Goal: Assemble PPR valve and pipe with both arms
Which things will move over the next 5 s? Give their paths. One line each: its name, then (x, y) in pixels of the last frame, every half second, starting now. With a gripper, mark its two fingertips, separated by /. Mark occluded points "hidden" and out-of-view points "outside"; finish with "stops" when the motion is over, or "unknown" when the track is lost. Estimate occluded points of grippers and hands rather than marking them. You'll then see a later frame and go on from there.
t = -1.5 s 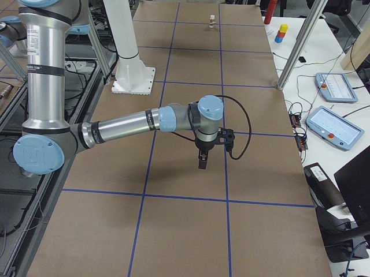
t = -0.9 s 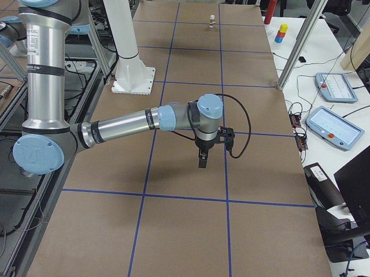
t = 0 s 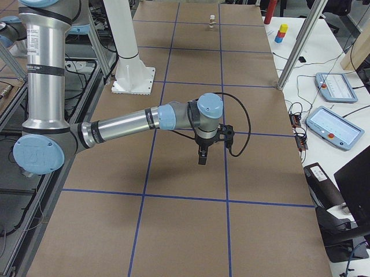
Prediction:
white PPR valve: (212, 21) (212, 21) (212, 21) (212, 21) (212, 21) (212, 21) (212, 21) (212, 21) (212, 27) (212, 35) (212, 42)
robot's left gripper: outside outside outside/(205, 1) outside/(206, 4) (211, 8)/(209, 13) (213, 14)/(210, 18) (213, 15)/(211, 20) (212, 17)/(211, 20) (214, 18)/(213, 20) (217, 15)/(216, 17) (212, 36)/(211, 39)

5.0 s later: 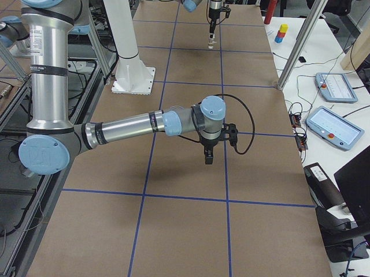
white PPR valve: (212, 42) (212, 56) (212, 70) (211, 75) (210, 77) stops
robot's left gripper: (212, 36)/(211, 38) (211, 57)/(210, 60) (212, 66)/(212, 69) (212, 71)/(211, 74) (210, 72)/(210, 76) (210, 73)/(210, 77) (210, 73)/(210, 77) (211, 72)/(210, 78) (213, 59)/(212, 65) (209, 40)/(207, 45) (207, 34)/(205, 38)
robot's right gripper: (207, 144)/(208, 162) (206, 144)/(208, 162) (206, 144)/(207, 162) (207, 144)/(208, 162) (207, 144)/(208, 162) (207, 144)/(208, 162) (206, 144)/(208, 162) (206, 144)/(208, 162) (205, 140)/(207, 156) (211, 130)/(211, 145) (214, 126)/(213, 139)

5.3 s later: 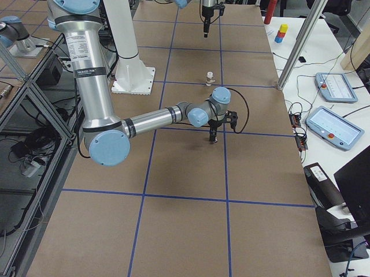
small metal pipe fitting: (214, 138) (214, 138) (214, 138) (217, 131) (222, 118) (222, 103) (216, 88) (211, 73) (209, 68) stops
robot's left gripper: (207, 34)/(205, 38) (207, 34)/(205, 38) (207, 34)/(205, 38) (207, 33)/(205, 38) (206, 32)/(204, 36) (206, 28)/(203, 33) (209, 25)/(206, 30) stops
robot's right gripper: (212, 127)/(211, 141) (214, 129)/(214, 141) (214, 133)/(214, 141) (215, 133)/(215, 137) (221, 120)/(221, 124) (223, 94)/(222, 97) (214, 73)/(213, 75) (210, 67)/(208, 69) stops

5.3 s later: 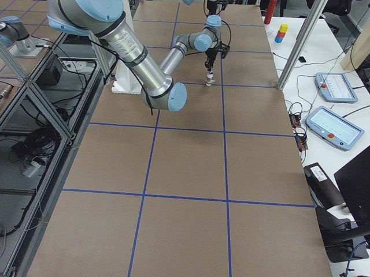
robot's left gripper: (212, 23)/(209, 28) (212, 23)/(209, 28) (211, 23)/(208, 28) (211, 23)/(208, 28) (210, 23)/(207, 28) (210, 22)/(207, 27) (208, 20)/(205, 24) (210, 14)/(207, 19) (212, 5)/(208, 10) outside/(208, 3) outside
robot's right gripper: (211, 69)/(209, 71) (210, 69)/(209, 71) (210, 70)/(208, 72) (210, 70)/(209, 72) (211, 69)/(208, 73) (213, 68)/(209, 74) (218, 62)/(212, 71) (220, 68)/(214, 79) (219, 88)/(215, 101) (212, 116)/(211, 131) (210, 136)/(210, 152)

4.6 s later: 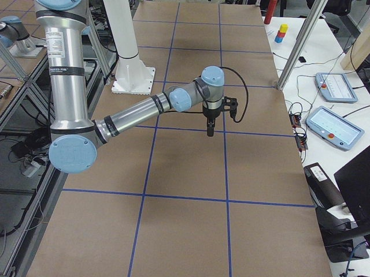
robot's left gripper: outside/(209, 2) outside outside outside outside outside outside outside outside outside outside
robot's right gripper: (211, 121)/(211, 136) (209, 137)/(210, 154) (210, 139)/(211, 156) (210, 140)/(211, 157) (209, 143)/(211, 160) (206, 148)/(208, 166) (203, 151)/(204, 169) (201, 153)/(202, 172) (198, 155)/(198, 174) (196, 157)/(196, 176) (196, 158)/(195, 177)

